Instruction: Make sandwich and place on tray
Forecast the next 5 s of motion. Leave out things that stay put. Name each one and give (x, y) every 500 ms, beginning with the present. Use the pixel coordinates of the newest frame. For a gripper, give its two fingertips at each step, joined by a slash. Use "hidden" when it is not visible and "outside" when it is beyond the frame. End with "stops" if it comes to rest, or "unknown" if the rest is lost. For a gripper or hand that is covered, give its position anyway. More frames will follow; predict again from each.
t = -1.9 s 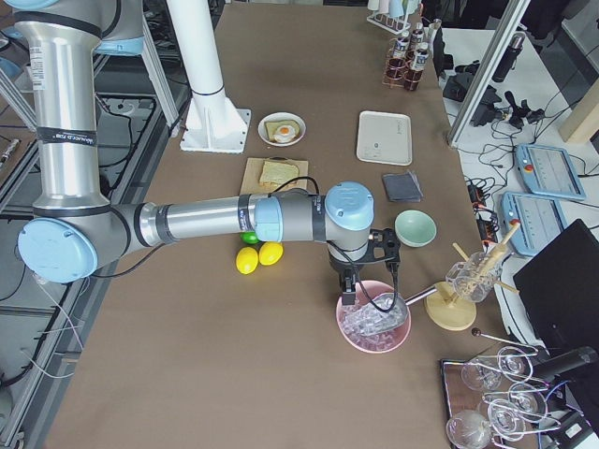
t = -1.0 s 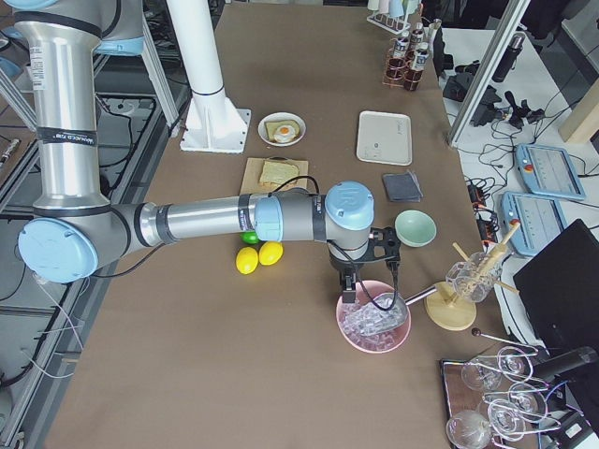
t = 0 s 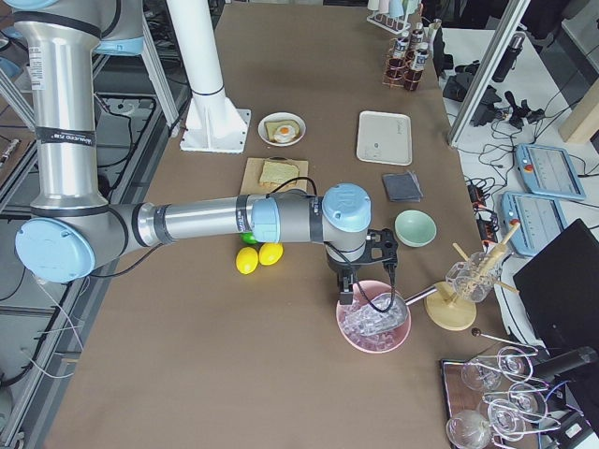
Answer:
robot's right gripper: (342, 264)/(345, 297) (342, 264)/(345, 297) (343, 263)/(346, 297) (344, 262)/(346, 296) (344, 263)/(346, 296) (342, 263)/(345, 297) (339, 263)/(341, 297) (339, 263)/(341, 297) (339, 262)/(341, 296) (339, 262)/(342, 295) (342, 251)/(345, 284)

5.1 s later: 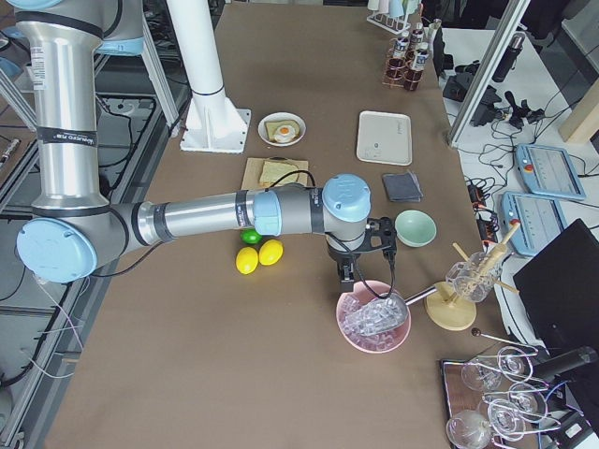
robot's left gripper: outside outside outside (345, 8)/(347, 12) (344, 31)/(347, 35) (338, 50)/(342, 54) stops
robot's right gripper: (342, 249)/(346, 282) (345, 221)/(347, 251) (340, 196)/(345, 225) (338, 177)/(341, 205) (331, 159)/(331, 185) (313, 156)/(310, 179) (288, 152)/(286, 174) (277, 156)/(275, 177) (278, 167)/(276, 188) (277, 172)/(276, 190) (277, 179)/(277, 188)

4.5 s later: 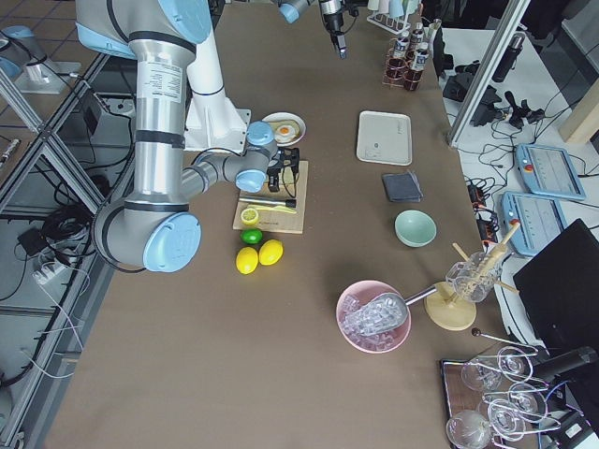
plain bread slice: (279, 174) (279, 169) (280, 164) (280, 148) (280, 129) (280, 123) (281, 124) (282, 125) hidden hidden hidden
robot's left gripper: (337, 53)/(342, 58) (337, 53)/(342, 58) (337, 53)/(341, 58) (337, 53)/(342, 58) (337, 54)/(342, 58) (336, 56)/(341, 61) (335, 58)/(339, 63) (334, 59)/(339, 64) (329, 68)/(333, 73) (307, 88)/(311, 94) (288, 103)/(290, 108)
robot's right gripper: (277, 172)/(276, 190) (277, 179)/(277, 188) (279, 177)/(279, 180) (280, 153)/(280, 156) (282, 128)/(282, 130) (279, 123)/(279, 125) (281, 132)/(281, 134) (283, 122)/(283, 137) (289, 109)/(289, 131) (308, 117)/(306, 140) (320, 126)/(317, 149)

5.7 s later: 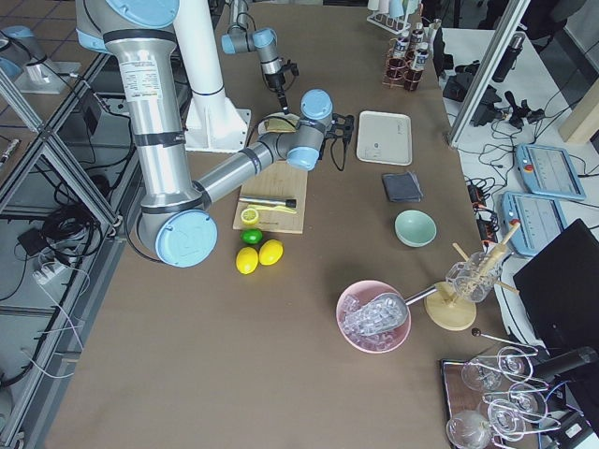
plain bread slice: (282, 124) (282, 124) (283, 123) (288, 118) (311, 116) (350, 118) (382, 121) (386, 125) (389, 128) stops
round white plate: (282, 129) (282, 129) (283, 128) (288, 123) (310, 121) (348, 123) (379, 125) (383, 129) stops
bread slice with fried egg: (283, 130) (283, 130) (284, 129) (289, 124) (311, 123) (349, 125) (380, 127) (384, 131) stops
robot's left gripper: (284, 111)/(285, 114) (281, 113)/(282, 115) (282, 113)/(282, 114) (289, 106)/(289, 106) (325, 96)/(325, 96) (354, 103)/(354, 103) (365, 116)/(366, 116) (368, 119)/(369, 119) (370, 116)/(375, 117) (357, 96)/(370, 99) (346, 65)/(355, 72)
robot's right gripper: (324, 130)/(320, 154) (324, 131)/(320, 155) (325, 132)/(321, 155) (325, 131)/(321, 155) (325, 133)/(321, 157) (326, 136)/(321, 159) (326, 137)/(322, 161) (327, 138)/(323, 162) (327, 138)/(323, 162) (327, 138)/(323, 161) (338, 160)/(333, 184)

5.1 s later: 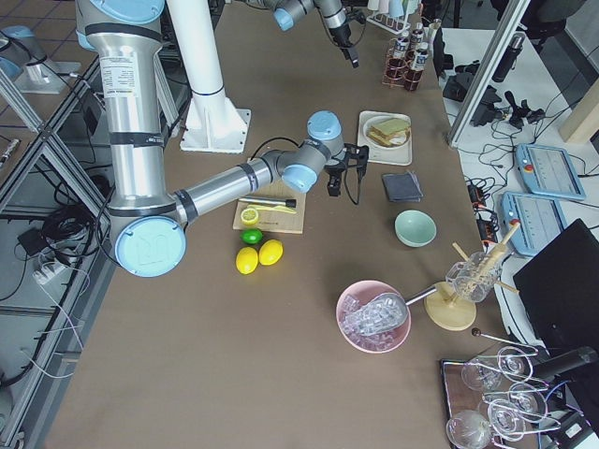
robot's left gripper: (347, 61)/(354, 69) (358, 7)/(362, 19) outside outside outside outside stops
robot's right gripper: (340, 166)/(336, 190) (351, 212)/(353, 235) (343, 246)/(350, 271) (331, 277)/(336, 309) (325, 293)/(328, 326) (327, 293)/(330, 327) (329, 292)/(331, 326) (329, 288)/(331, 322) (331, 285)/(333, 318) stops

